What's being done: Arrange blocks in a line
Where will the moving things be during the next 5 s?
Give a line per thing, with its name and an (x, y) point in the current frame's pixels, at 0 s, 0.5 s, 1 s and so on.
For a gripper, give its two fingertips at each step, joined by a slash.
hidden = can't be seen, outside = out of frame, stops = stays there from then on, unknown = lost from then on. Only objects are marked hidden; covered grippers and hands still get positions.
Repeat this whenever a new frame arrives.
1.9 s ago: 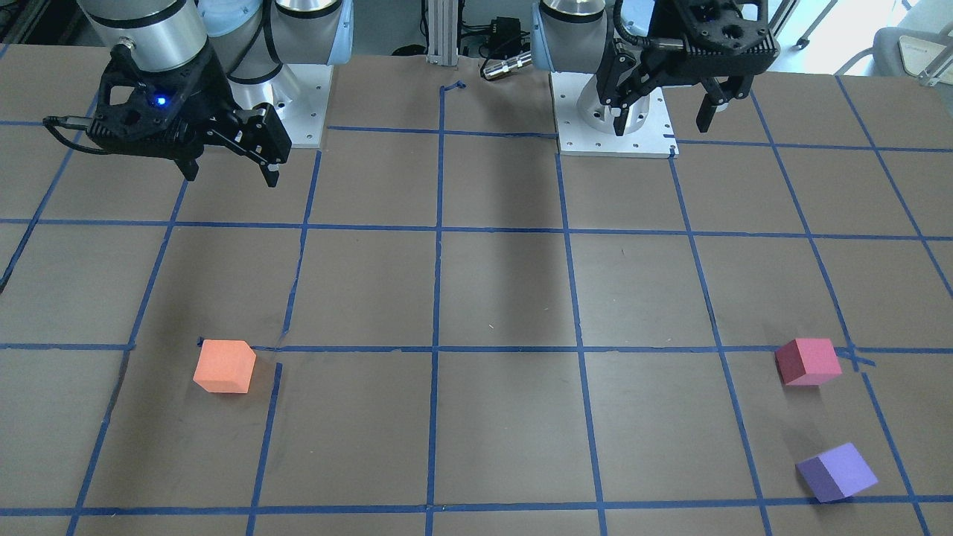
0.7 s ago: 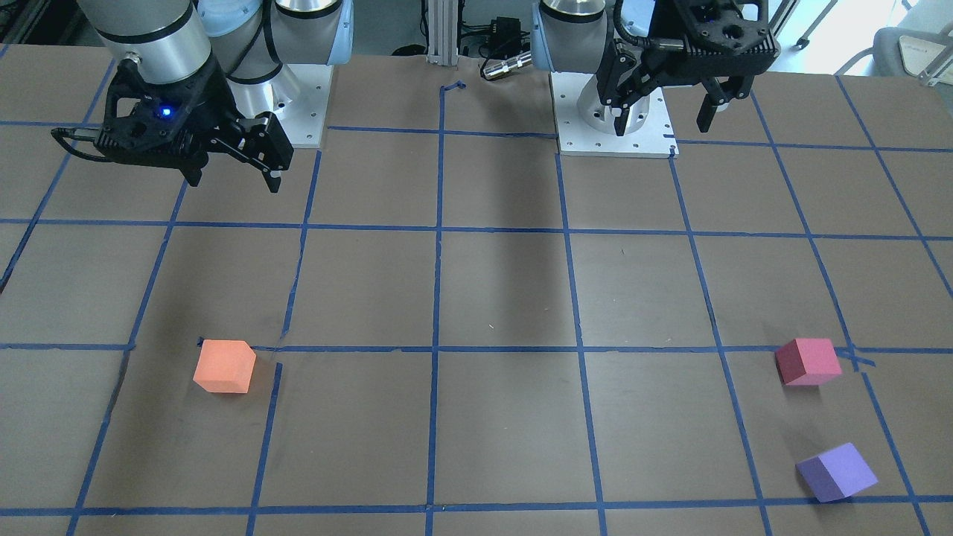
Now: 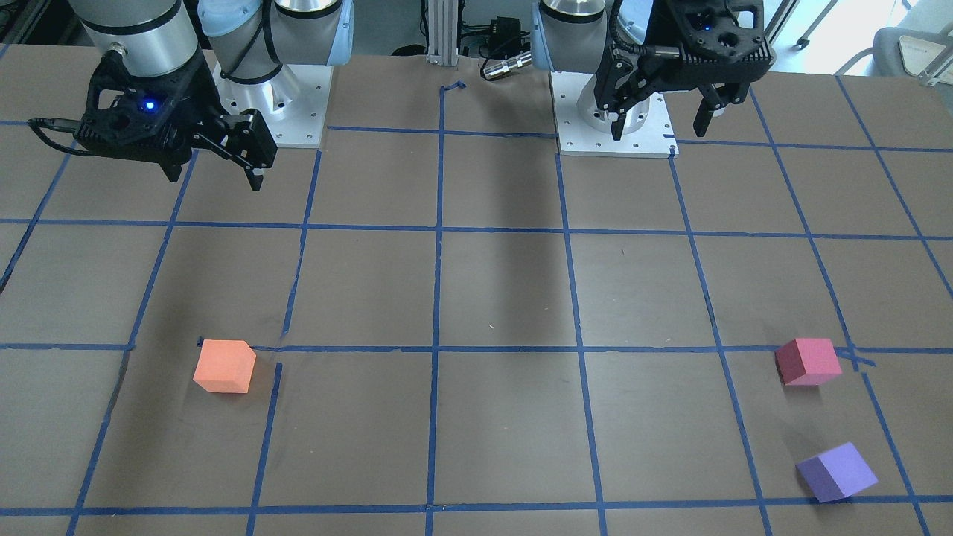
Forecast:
orange block: (225, 366) (225, 366) (225, 366) (225, 366) (224, 368) (221, 373) (214, 383) (300, 397) (386, 405) (435, 397) (470, 391)
robot's left gripper: (694, 134)/(619, 137) (679, 158)/(605, 158) (672, 180)/(597, 178) (670, 178)/(595, 176) (673, 171)/(598, 170) (674, 170)/(599, 168) (676, 169)/(601, 167) (676, 169)/(601, 167) (676, 173)/(601, 170) (681, 183)/(608, 180) (688, 186)/(615, 184)
robot's right gripper: (255, 186)/(180, 178) (219, 245)/(146, 238) (222, 337)/(155, 330) (236, 367)/(174, 361) (249, 371)/(191, 368) (258, 363)/(206, 360) (236, 379)/(199, 376) (294, 392)/(256, 389) (421, 401)/(386, 398) (479, 391)/(445, 388) (500, 383)/(446, 378)

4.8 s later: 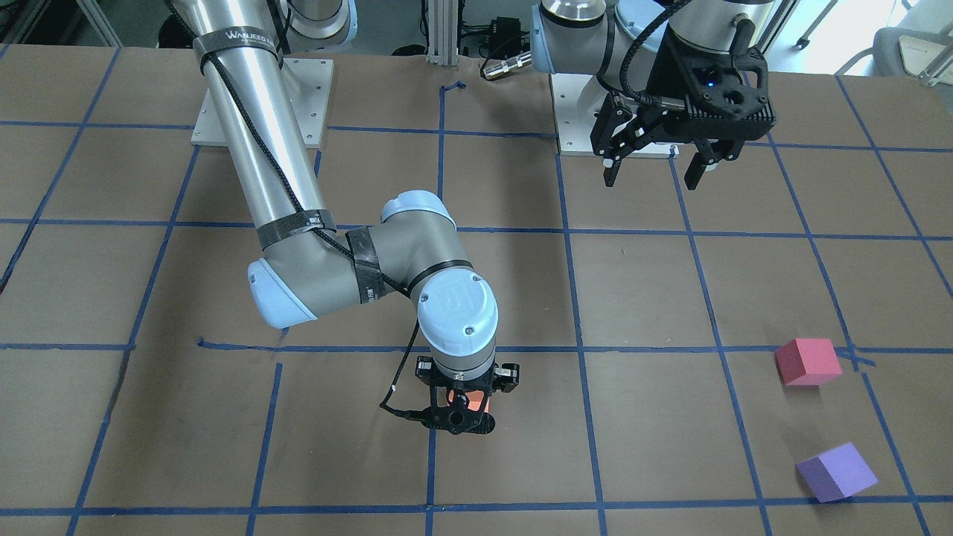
orange block: (469, 392) (471, 390) (473, 389) (475, 387) (475, 387) (475, 387) (475, 387) (484, 393) (494, 400) (519, 408) (629, 415)
robot's left gripper: (687, 187)/(613, 184) (690, 182)/(617, 180) (680, 235)/(610, 233) (641, 332)/(574, 329) (567, 394)/(501, 390) (521, 419)/(459, 415) (503, 399)/(446, 399) (504, 393)/(452, 395) (496, 397)/(464, 398) (575, 423)/(541, 427) (735, 434)/(700, 437)
robot's right gripper: (493, 385)/(451, 381) (490, 371)/(431, 364) (412, 316)/(343, 309) (336, 250)/(259, 247) (300, 222)/(223, 224) (258, 201)/(179, 204) (249, 194)/(169, 196) stops

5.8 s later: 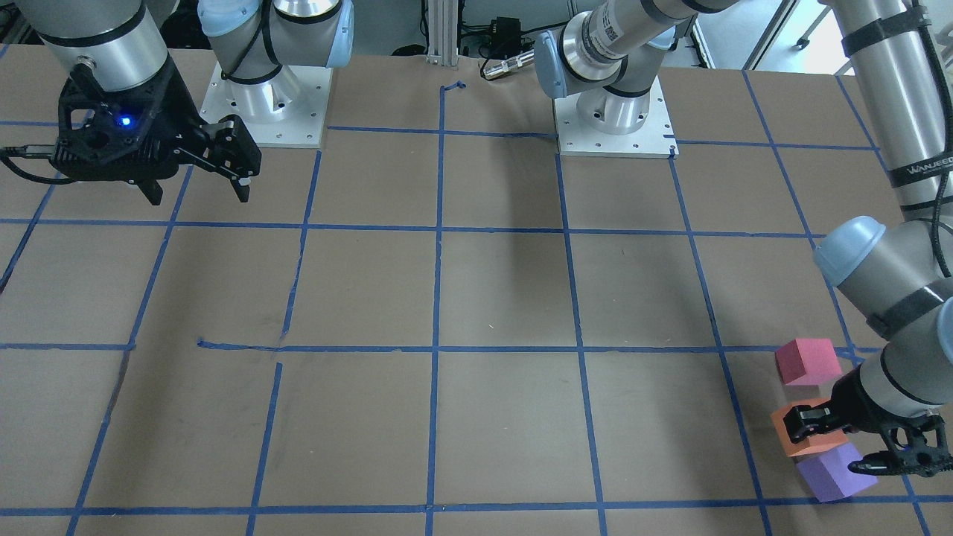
orange block: (809, 427) (814, 417) (819, 414) (824, 412) (826, 412) (825, 415) stops
robot's left gripper: (822, 434)/(790, 437) (827, 422)/(797, 425) (834, 419)/(804, 421) (841, 418)/(811, 420) (835, 420)/(805, 419) (840, 424)/(810, 423) (841, 426)/(811, 425) (839, 429)/(810, 429) (853, 428)/(806, 427) (878, 417)/(820, 415) (878, 337)/(814, 334)
robot's right gripper: (243, 197)/(163, 200) (245, 203)/(166, 205) (247, 209)/(168, 211) (246, 213)/(167, 215) (246, 213)/(167, 215) (247, 213)/(168, 216) (247, 213)/(168, 216) (245, 214)/(167, 216) (245, 213)/(166, 215) (253, 215)/(176, 217) (258, 202)/(183, 205)

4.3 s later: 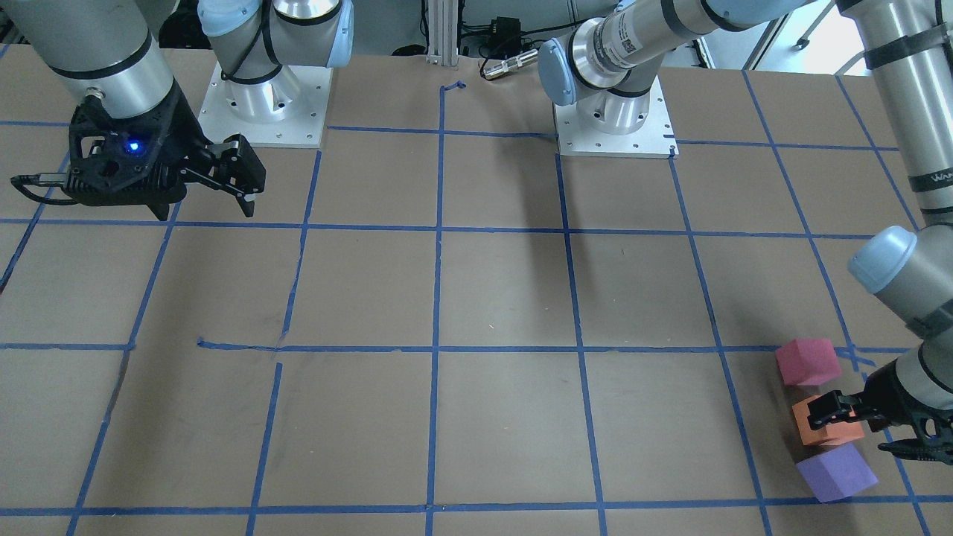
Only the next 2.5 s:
robot's left gripper: (867, 425)/(812, 424) (887, 379)/(825, 375) (837, 273)/(771, 277) (693, 202)/(620, 210) (638, 185)/(563, 186) (661, 192)/(584, 187)
robot's right gripper: (249, 212)/(171, 215) (256, 212)/(181, 215) (256, 197)/(181, 199) (258, 176)/(181, 179) (277, 169)/(199, 171) (275, 146)/(195, 147)

